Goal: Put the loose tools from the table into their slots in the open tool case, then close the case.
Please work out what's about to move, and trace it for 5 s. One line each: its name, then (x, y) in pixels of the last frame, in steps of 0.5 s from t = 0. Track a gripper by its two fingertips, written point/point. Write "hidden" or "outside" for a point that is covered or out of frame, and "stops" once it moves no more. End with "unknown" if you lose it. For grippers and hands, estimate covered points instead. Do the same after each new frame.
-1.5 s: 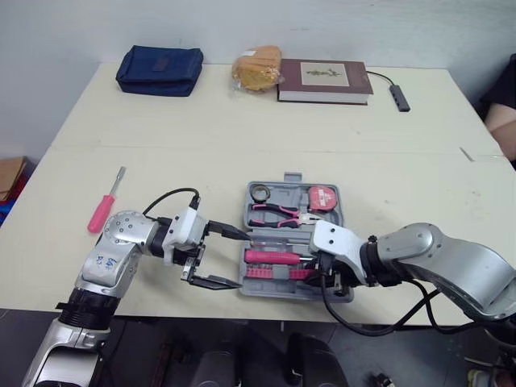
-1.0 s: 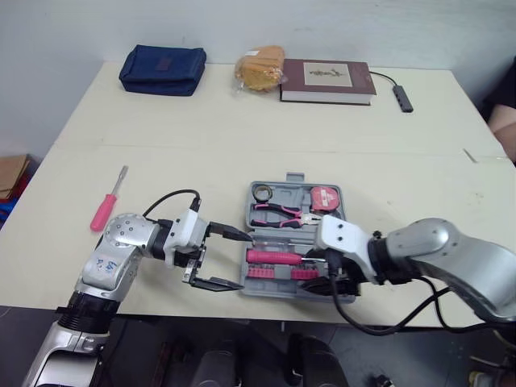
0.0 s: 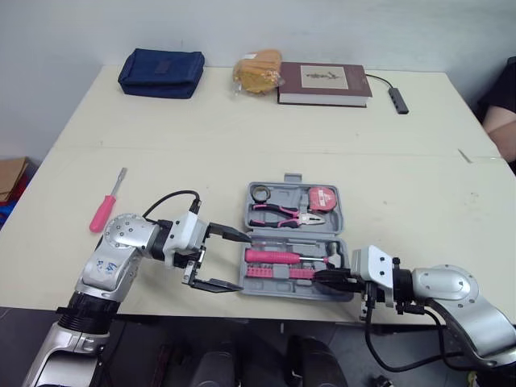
pink-handled screwdriver: (106, 204) (107, 205) (107, 205) (103, 209) (100, 210) (134, 210) (176, 211) (218, 211) (284, 267) (287, 280) (290, 282)
left gripper: (252, 240)/(244, 289) (175, 227)/(183, 264) (97, 213)/(123, 238) (22, 227)/(62, 235) (74, 200)/(109, 206) (124, 198)/(149, 206) (164, 205)/(180, 215) (205, 212)/(211, 225) (263, 258)/(264, 277) (269, 268)/(268, 285) (274, 272)/(275, 289)
right gripper: (314, 274)/(314, 278) (403, 276)/(385, 292) (493, 279)/(456, 307) outside (447, 213)/(409, 252) (434, 218)/(400, 261) (417, 225)/(389, 271) (401, 232)/(379, 281) (396, 254)/(373, 303) (393, 264)/(368, 310) (393, 268)/(368, 316)

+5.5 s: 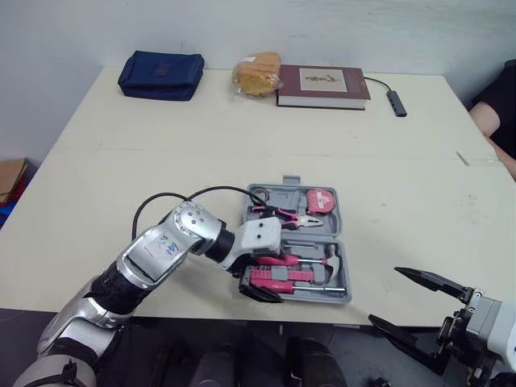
pink-handled screwdriver: (291, 287) (290, 287) (289, 287) (288, 289) (289, 289) (291, 289) (287, 289) (281, 289) (275, 289) stops
grey plastic tool case: (293, 244) (293, 244) (293, 244) (290, 245) (292, 246) (296, 245) (292, 245) (287, 245) (282, 245) stops
left gripper: (285, 257)/(284, 302) (295, 281)/(294, 286) (293, 288)/(292, 293) (288, 276)/(287, 281) (257, 234)/(256, 238) (242, 229)/(242, 232) (231, 224)/(232, 231) (219, 218)/(224, 229) (208, 211)/(215, 227) (217, 209)/(222, 222) (231, 208)/(233, 217)
right gripper: (394, 268)/(368, 316) (396, 269)/(369, 315) (399, 272)/(370, 315) (397, 269)/(370, 308) (398, 242)/(375, 265) (361, 230)/(355, 236) (353, 230)/(349, 236) (355, 232)/(348, 241) (357, 234)/(348, 246) (347, 231)/(339, 241) (333, 226)/(329, 234)

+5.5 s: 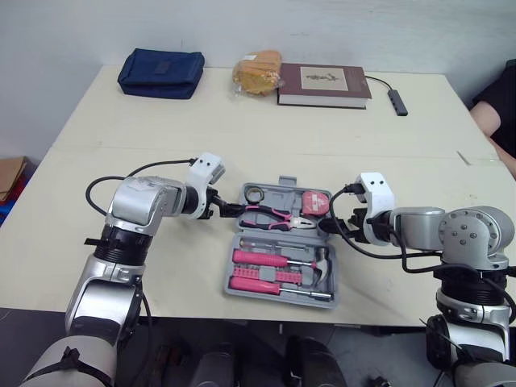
pink-handled screwdriver: (277, 289) (277, 281) (277, 273) (277, 266) (277, 261) hidden hidden hidden hidden hidden hidden
grey plastic tool case: (284, 245) (286, 236) (288, 226) (291, 220) (293, 228) (295, 242) (294, 242) (297, 243) (300, 246) (303, 244) (305, 242)
left gripper: (245, 207)/(244, 212) (247, 199)/(246, 203) (248, 191)/(249, 195) (248, 185)/(250, 189) (235, 191)/(240, 202) (206, 192)/(221, 223) (219, 183)/(229, 200) (257, 194)/(260, 202) (276, 212)/(275, 215) (260, 221)/(259, 224) (267, 214)/(267, 217)
right gripper: (320, 222)/(318, 226) (328, 214)/(326, 218) (336, 206)/(333, 211) (342, 200)/(338, 206) (352, 209)/(343, 215) (383, 231)/(364, 247) (381, 261)/(368, 271) (346, 276)/(340, 282) (328, 276)/(327, 279) (344, 253)/(343, 256) (352, 253)/(350, 256)

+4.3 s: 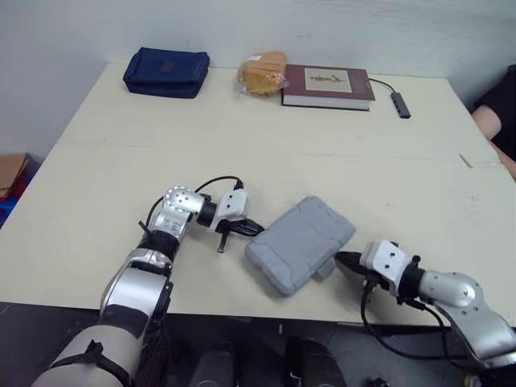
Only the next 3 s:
left gripper: (265, 230)/(264, 233) (252, 207)/(252, 210) (290, 224)/(290, 227) (320, 237)/(319, 240) (319, 235)/(318, 239) (300, 229)/(300, 236) (211, 209)/(218, 233)
right gripper: (336, 253)/(335, 256) (356, 252)/(355, 255) (346, 255)/(344, 258) (334, 257)/(332, 260) (327, 252)/(324, 255) (338, 243)/(335, 252) (413, 223)/(401, 261)

